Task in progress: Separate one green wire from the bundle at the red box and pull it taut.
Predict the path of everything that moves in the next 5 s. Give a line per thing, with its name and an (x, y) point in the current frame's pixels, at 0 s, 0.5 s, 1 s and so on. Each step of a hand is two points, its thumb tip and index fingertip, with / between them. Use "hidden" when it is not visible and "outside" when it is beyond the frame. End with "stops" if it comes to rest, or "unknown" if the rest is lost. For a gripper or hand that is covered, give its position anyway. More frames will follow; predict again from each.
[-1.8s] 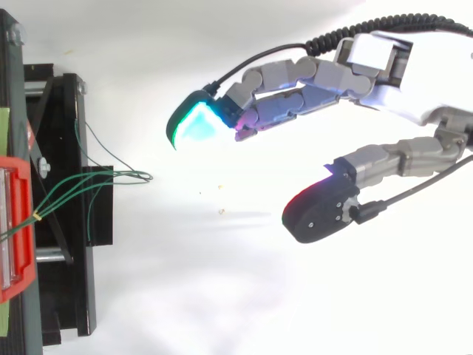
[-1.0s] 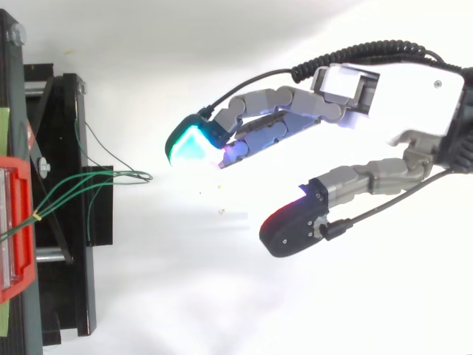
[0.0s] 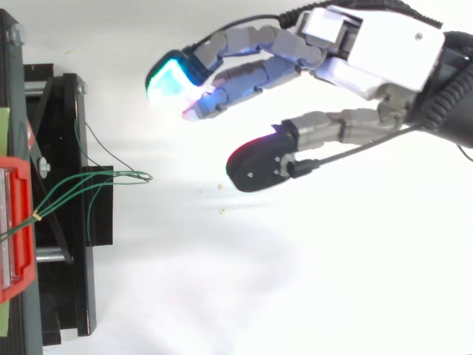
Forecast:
green wire bundle: (86, 186) (88, 203) (92, 219) (98, 227) (108, 239) (118, 263) (113, 261) (108, 258) (103, 255) (119, 272) (123, 278)
robot hand with glowing fingertips: (227, 163)/(154, 106) (171, 230)/(112, 170) (137, 280)/(86, 219) (127, 292)/(83, 234) (114, 305)/(81, 252) (99, 333)/(80, 283) (92, 325)/(80, 283) (86, 317)/(80, 282) (79, 309)/(80, 281) (76, 331)/(79, 309) (64, 336)/(81, 318)

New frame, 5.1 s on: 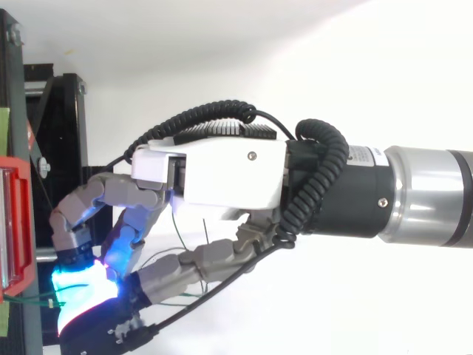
green wire bundle: (123, 280) (122, 278) (121, 266) (122, 265) (121, 266) (122, 265) (121, 262) (124, 254) (120, 244) (121, 238) (125, 230)
robot hand with glowing fingertips: (61, 336)/(81, 319) (81, 349)/(83, 319) (57, 315)/(87, 307) (64, 325)/(89, 304) (77, 333)/(89, 306) (73, 335)/(89, 303) (70, 319)/(89, 300) (95, 315)/(94, 286) (78, 294)/(95, 273) (73, 286)/(98, 266) (89, 251)/(117, 250)

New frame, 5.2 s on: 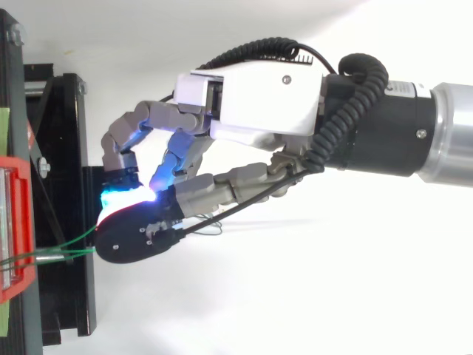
green wire bundle: (126, 226) (125, 216) (123, 214) (123, 214) (124, 214) (124, 213) (124, 212) (125, 209) (125, 206) (124, 205) (125, 199)
robot hand with glowing fingertips: (97, 233)/(125, 243) (97, 224)/(122, 233) (81, 224)/(108, 233) (72, 228)/(100, 232) (70, 229)/(100, 232) (69, 221)/(101, 232) (69, 219)/(102, 232) (73, 216)/(106, 228) (71, 213)/(105, 225) (68, 211)/(102, 224) (68, 201)/(106, 217)

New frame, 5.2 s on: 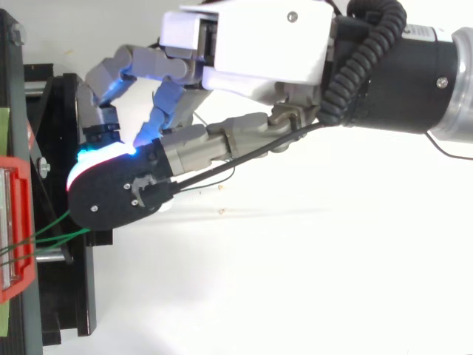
green wire bundle: (125, 197) (127, 199) (127, 197) (127, 194) (127, 190) (124, 192) (127, 194) (130, 198) (129, 202) (124, 210) (118, 203)
robot hand with glowing fingertips: (68, 197)/(108, 214) (90, 198)/(117, 214) (94, 202)/(119, 215) (94, 193)/(120, 210) (94, 185)/(120, 205) (84, 206)/(110, 213) (81, 201)/(112, 212) (95, 199)/(129, 211) (113, 201)/(140, 213) (126, 205)/(143, 215) (144, 182)/(153, 193)

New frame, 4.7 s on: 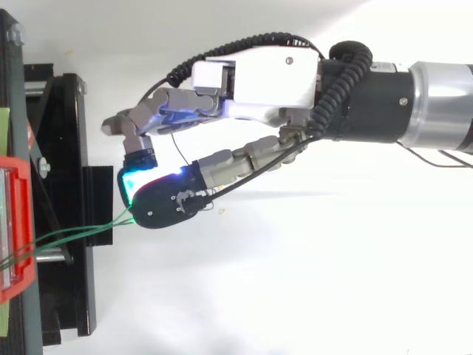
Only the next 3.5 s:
green wire bundle: (122, 214) (115, 196) (108, 177) (110, 182) (108, 178) (108, 179) (109, 181) (110, 182)
robot hand with glowing fingertips: (132, 206)/(144, 215) (151, 166)/(160, 178) (170, 126)/(175, 141) (166, 133)/(171, 146) (166, 135)/(171, 148) stops

